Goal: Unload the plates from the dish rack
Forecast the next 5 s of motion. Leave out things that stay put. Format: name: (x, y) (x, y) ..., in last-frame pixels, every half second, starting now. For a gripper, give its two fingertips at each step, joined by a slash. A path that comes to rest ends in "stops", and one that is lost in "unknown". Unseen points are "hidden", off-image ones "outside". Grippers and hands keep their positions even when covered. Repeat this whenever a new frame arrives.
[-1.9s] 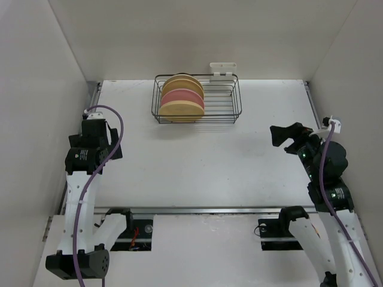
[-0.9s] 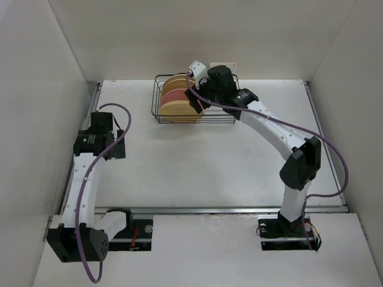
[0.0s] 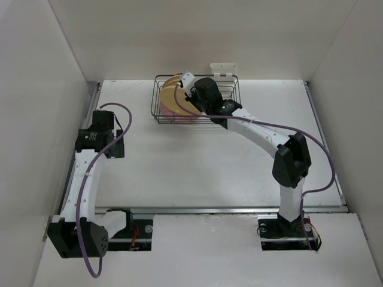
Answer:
large yellow plate: (180, 100) (181, 95) (171, 149) (164, 172) stops
large pink plate: (181, 106) (181, 106) (181, 106) (181, 106) (181, 106) (179, 102) (180, 101) (182, 82) (170, 141) (166, 168) (165, 170)
robot's left gripper: (87, 156)/(114, 155) (87, 153)/(114, 152) (87, 148)/(113, 147) (86, 148)/(112, 147) (84, 146)/(111, 145) (85, 146)/(111, 146) (95, 144)/(120, 145) (96, 143)/(121, 143) (97, 141)/(122, 141) (98, 141)/(123, 141) (100, 139)/(125, 140)
robot's right gripper: (197, 98)/(199, 97) (202, 94)/(204, 92) (184, 166)/(185, 165) (177, 155)/(187, 148) (180, 89)/(197, 80) (187, 96)/(192, 93) (196, 94)/(196, 94) (207, 73)/(208, 73) (184, 133)/(185, 132) (178, 153)/(189, 144) (236, 91)/(252, 96)

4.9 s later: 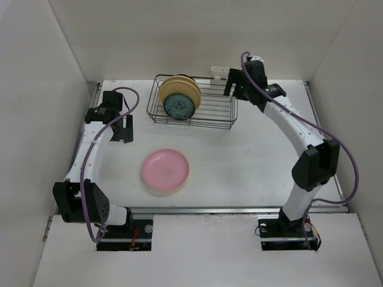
small teal patterned plate: (179, 106) (179, 106) (180, 105) (180, 105) (180, 105) (178, 101) (179, 94) (185, 97) (208, 146) (218, 159) (218, 159)
robot's left gripper: (100, 141)/(125, 141) (103, 127)/(127, 129) (108, 122)/(131, 124) (126, 104)/(144, 106) (147, 109)/(150, 109) (150, 109)/(151, 109) stops
robot's right gripper: (225, 91)/(243, 95) (235, 106)/(237, 107) (230, 98)/(246, 100) (205, 67)/(215, 62) (185, 99)/(191, 95) (184, 96)/(189, 94) (190, 92)/(190, 92) (199, 83)/(199, 83) (227, 153)/(227, 153) (226, 151)/(239, 153) (197, 85)/(210, 80)

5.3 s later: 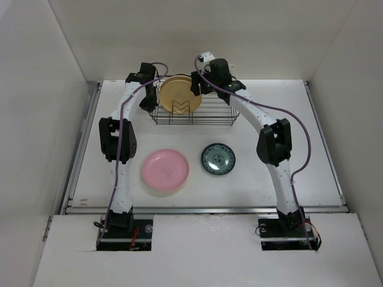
large yellow plate: (181, 97) (181, 97) (181, 97) (181, 97) (181, 96) (183, 91) (185, 92) (171, 151) (165, 168) stops
large cream plate: (181, 92) (181, 92) (181, 92) (181, 92) (181, 92) (181, 93) (181, 93) (181, 93) (181, 93) (180, 92) (179, 84)
robot's right gripper: (191, 89)/(202, 84) (191, 90)/(200, 86) (197, 96)/(204, 94) (196, 93)/(201, 91) (197, 92)/(197, 91) (205, 88)/(205, 88) (212, 87)/(212, 87) (186, 148)/(186, 148) (181, 147)/(190, 139) (191, 78)/(207, 73) (196, 85)/(196, 85)

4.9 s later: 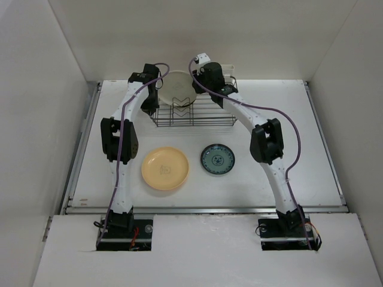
large cream plate: (177, 88) (186, 68) (187, 108) (167, 165) (165, 167) stops
small brown patterned plate: (181, 94) (181, 94) (181, 94) (181, 94) (181, 94) (181, 91) (182, 82) (184, 74) (194, 75) (203, 122) (216, 151)
robot's right gripper: (192, 85)/(194, 85) (206, 71)/(207, 70) (206, 107)/(207, 107) (180, 164)/(187, 157) (183, 109)/(196, 102) (189, 95)/(200, 91) (188, 94)/(189, 94) (197, 83)/(197, 83) (206, 75)/(206, 75) (219, 128)/(219, 128) (231, 155)/(232, 155)

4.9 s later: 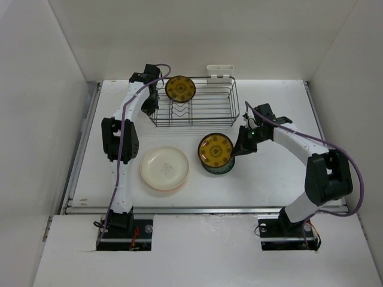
small brown patterned plate: (215, 150) (219, 158) (219, 158) (219, 158) (219, 158) (219, 158) (219, 158) (220, 157) (227, 160) stops
small brown patterned plate: (180, 89) (180, 89) (180, 89) (178, 84) (179, 80) (190, 48) (211, 114) (218, 158) (229, 159) stops
robot's left gripper: (149, 115)/(150, 115) (149, 115)/(150, 115) (149, 115)/(150, 115) (149, 115)/(150, 115) (149, 115)/(150, 115) (149, 115)/(150, 115) (149, 115)/(150, 115) (146, 115)/(151, 115) (134, 106)/(152, 106) (88, 104)/(111, 101) (59, 111)/(83, 101)
robot's right gripper: (231, 155)/(231, 155) (229, 133)/(247, 135) (188, 82)/(203, 78) (187, 84)/(193, 83) (191, 82)/(191, 82) (204, 54)/(204, 54) (225, 116)/(225, 116) (226, 158)/(234, 160) (246, 122)/(264, 128) (314, 113)/(335, 131) (347, 114)/(366, 137)

